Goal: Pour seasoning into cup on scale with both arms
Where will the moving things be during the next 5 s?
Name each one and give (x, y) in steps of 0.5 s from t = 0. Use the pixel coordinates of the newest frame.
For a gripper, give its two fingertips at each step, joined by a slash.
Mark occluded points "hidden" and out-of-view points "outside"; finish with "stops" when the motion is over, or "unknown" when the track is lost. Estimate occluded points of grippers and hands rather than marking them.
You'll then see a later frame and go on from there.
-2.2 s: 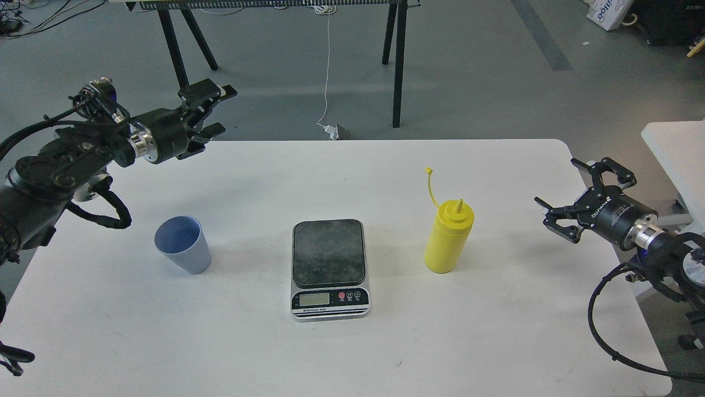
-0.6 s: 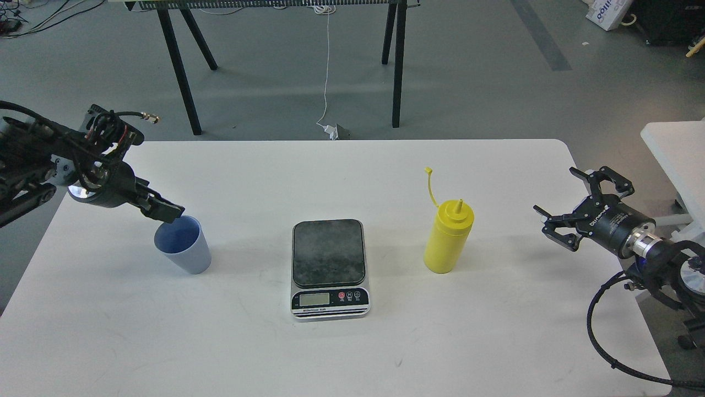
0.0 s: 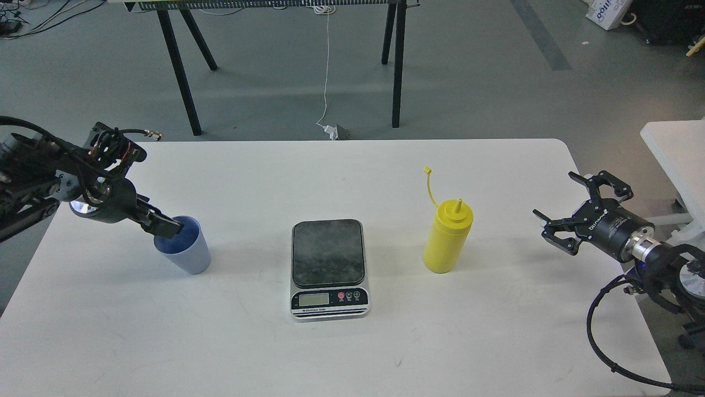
blue plastic cup: (183, 244) (181, 243) (179, 242) (177, 242) (260, 216) (322, 215) (312, 219) (316, 216) stops
robot's left gripper: (181, 231)/(150, 206) (179, 248)/(153, 228) (173, 242)/(167, 238) (169, 233)/(169, 233) (289, 181)/(289, 180) (314, 215)/(314, 214) (304, 210)/(303, 209) (319, 218)/(299, 201) (313, 202)/(285, 182) (272, 140)/(239, 130) (255, 67)/(232, 90)
robot's right gripper: (572, 174)/(538, 208) (572, 177)/(539, 211) (573, 182)/(540, 215) (573, 184)/(540, 217) (574, 184)/(540, 218) (576, 186)/(543, 219) (576, 188)/(542, 221) (576, 189)/(543, 221) (574, 190)/(541, 223) (587, 163)/(554, 204) (538, 256)/(508, 291)

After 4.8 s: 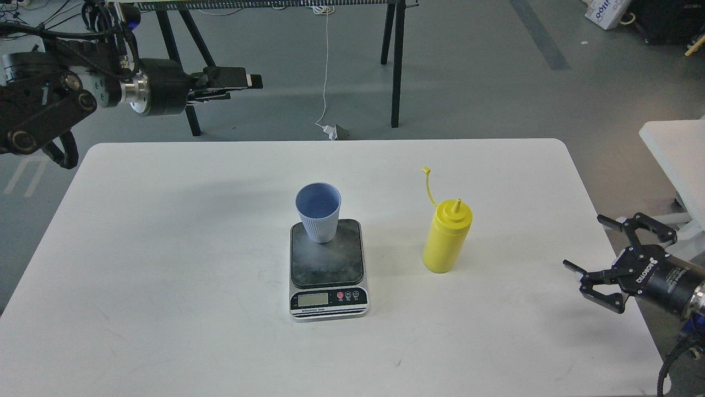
yellow squeeze bottle: (448, 236) (448, 236) (448, 236) (448, 236) (448, 236) (443, 235) (449, 186) (417, 111) (401, 95) (381, 128) (368, 147)
robot's left gripper: (259, 75)/(231, 89) (252, 76)/(231, 99) (250, 90)/(228, 112) (241, 94)/(219, 117) (241, 97)/(220, 120) (227, 98)/(206, 121) (223, 106)/(202, 130) (211, 99)/(191, 125) stops
robot's right gripper: (598, 226)/(565, 265) (511, 251)/(481, 285) (508, 217)/(478, 250) (481, 225)/(452, 256) (468, 230)/(439, 259) (440, 228)/(419, 248) (435, 198)/(432, 201) (420, 80)/(417, 85) (399, 83)/(400, 89) (378, 120)/(379, 125) (366, 136)/(367, 141)

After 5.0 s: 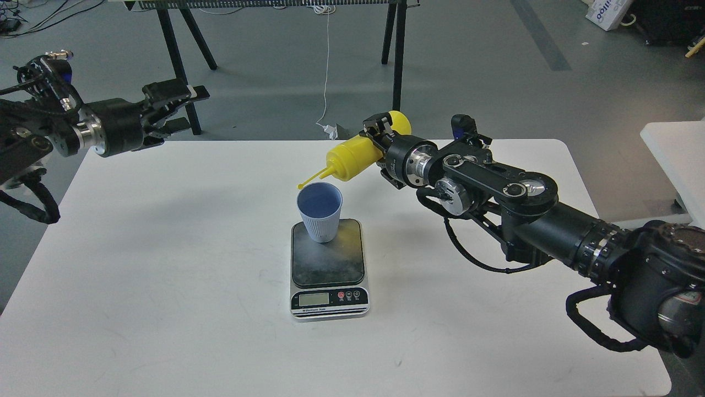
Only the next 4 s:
yellow squeeze bottle: (368, 148) (369, 147) (377, 98) (469, 138) (498, 224) (483, 231) (481, 235) (482, 240) (483, 241)
robot's right gripper: (366, 137)/(367, 142) (366, 141)/(367, 145) (382, 87)/(379, 92) (472, 147)/(467, 151) (493, 217)/(486, 222) (481, 219)/(462, 233) (491, 224)/(461, 247) (507, 246)/(476, 269) (551, 244)/(517, 273)

